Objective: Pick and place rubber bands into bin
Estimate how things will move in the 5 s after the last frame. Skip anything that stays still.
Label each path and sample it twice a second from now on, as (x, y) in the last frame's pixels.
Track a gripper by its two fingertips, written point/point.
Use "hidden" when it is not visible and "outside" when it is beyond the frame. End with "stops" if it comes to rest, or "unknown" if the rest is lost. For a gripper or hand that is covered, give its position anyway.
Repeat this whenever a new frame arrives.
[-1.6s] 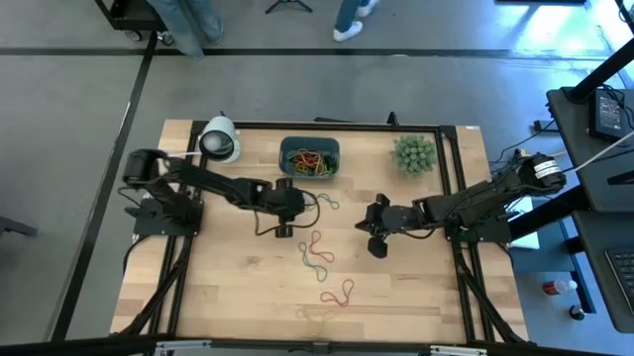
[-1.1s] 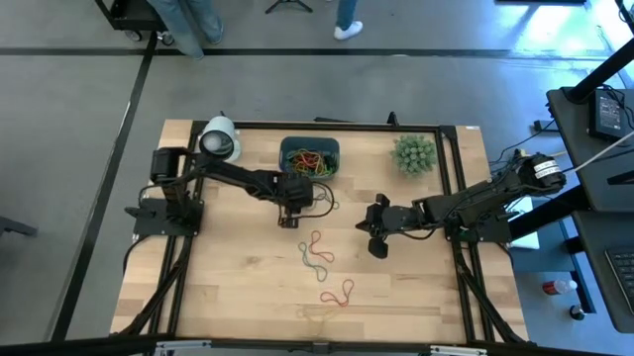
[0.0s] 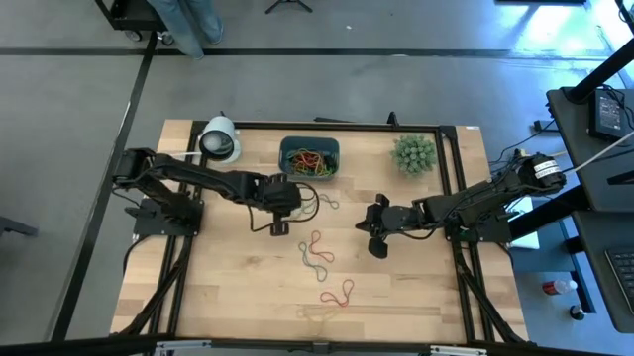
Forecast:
robot's left gripper: (293, 209)/(293, 209) (298, 218)/(298, 224) (295, 222)/(295, 223) (297, 215)/(297, 215) (299, 211)/(299, 212) (298, 218)/(298, 223) (298, 221)/(298, 221) (299, 218)/(299, 218) (299, 214)/(299, 219) (298, 218)/(298, 221) (297, 213)/(297, 214)

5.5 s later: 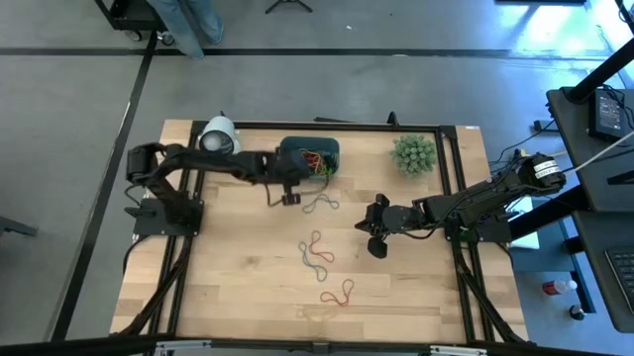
grey rubber band: (321, 203) (321, 203) (321, 203) (321, 203) (321, 203) (321, 203) (321, 203) (322, 198) (322, 177) hidden (315, 163)
robot's left gripper: (300, 177)/(300, 177) (297, 166)/(298, 168) (293, 161)/(295, 167) (284, 200)/(284, 200) (273, 209)/(273, 209) stops
robot's right gripper: (356, 228)/(356, 228) (356, 228)/(356, 228) (356, 228)/(356, 228) (351, 226)/(351, 226) (342, 216)/(342, 216) (334, 204)/(336, 201) (337, 205)/(338, 204) (344, 201)/(344, 201) (338, 174)/(338, 174) (327, 149)/(327, 149) (322, 160)/(324, 157)

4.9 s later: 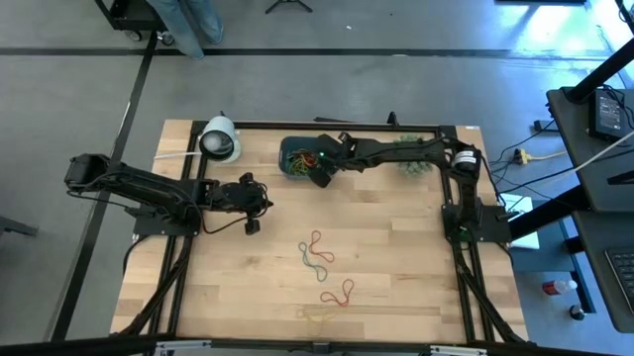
red rubber band: (320, 247) (320, 247) (320, 247) (320, 247) (320, 247) (319, 243) (317, 236) hidden hidden (311, 161) (311, 162)
robot's left gripper: (273, 205)/(273, 205) (273, 205)/(273, 205) (276, 218)/(276, 218) (305, 240)/(305, 240) (319, 240)/(317, 246) (318, 238)/(317, 244) (317, 238)/(317, 238) (319, 200)/(319, 200) (309, 148)/(309, 148) (306, 159)/(307, 160) (302, 154)/(304, 161)
robot's right gripper: (322, 160)/(324, 158) (327, 161)/(331, 156) (357, 193)/(358, 192) (364, 218)/(364, 218) stops

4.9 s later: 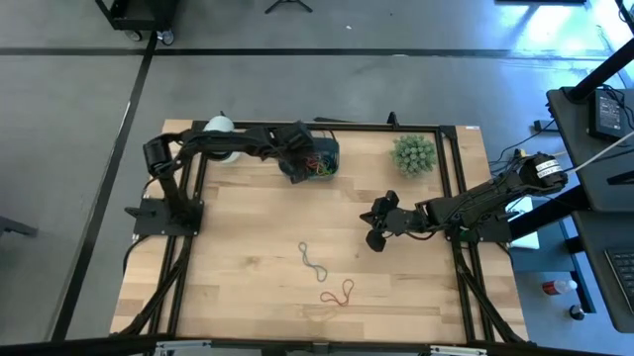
robot's left gripper: (304, 156)/(305, 163) (293, 175)/(294, 178) (270, 207)/(270, 207) (268, 211)/(268, 211) (268, 213)/(268, 213) (267, 219)/(267, 219) stops
robot's right gripper: (360, 218)/(360, 218) (360, 218)/(361, 218) (361, 229)/(361, 228) (347, 258)/(347, 258) (350, 275)/(350, 274) (351, 280)/(353, 276) (351, 288)/(354, 284) (353, 285)/(356, 281) (351, 286)/(354, 282) (354, 287)/(357, 283) (356, 286)/(356, 285)

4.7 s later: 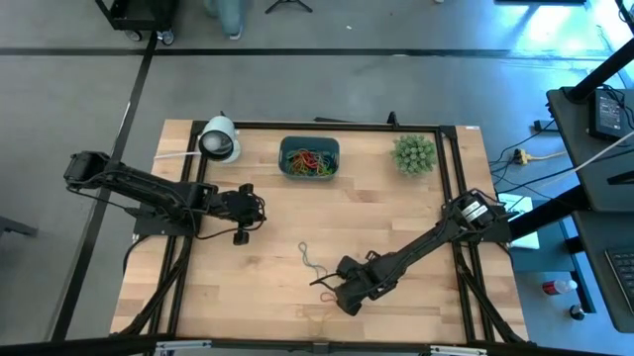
red rubber band: (339, 294) hidden hidden hidden hidden hidden (305, 159) stops
robot's left gripper: (266, 220)/(266, 220) (266, 220)/(266, 220) (266, 219)/(266, 219) (266, 219)/(266, 219) (266, 219)/(266, 219) (266, 218)/(266, 219) (266, 217)/(266, 218) (266, 217)/(266, 217) (268, 228)/(268, 228) (294, 246)/(294, 246) (307, 243)/(306, 248)
robot's right gripper: (355, 288)/(357, 284) (355, 280)/(355, 280) (342, 228)/(342, 228) (314, 158)/(314, 158) (314, 139)/(314, 139) (311, 160)/(313, 158) (314, 159)/(320, 153) (324, 179)/(325, 178) (337, 238)/(338, 238) (353, 253)/(353, 253) (350, 255)/(351, 255)

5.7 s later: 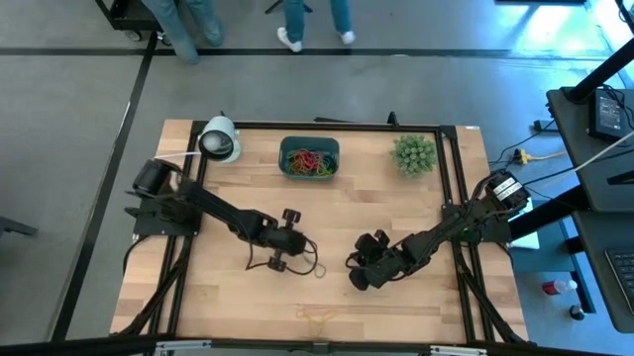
grey rubber band: (311, 259) (308, 211) (305, 162) stops
robot's left gripper: (298, 243)/(298, 243) (303, 203)/(303, 203) (299, 147)/(299, 147) (301, 161)/(301, 161) (296, 155)/(298, 163) (277, 188)/(278, 190) (268, 208)/(268, 208) stops
robot's right gripper: (351, 257)/(351, 257) (351, 257)/(351, 257) (351, 257)/(351, 257) (350, 257)/(351, 257) (351, 257)/(351, 257) (350, 258)/(350, 257) (340, 266)/(340, 265) (340, 302)/(340, 301) (338, 310)/(339, 304) (334, 315)/(336, 306) (334, 318)/(335, 309)

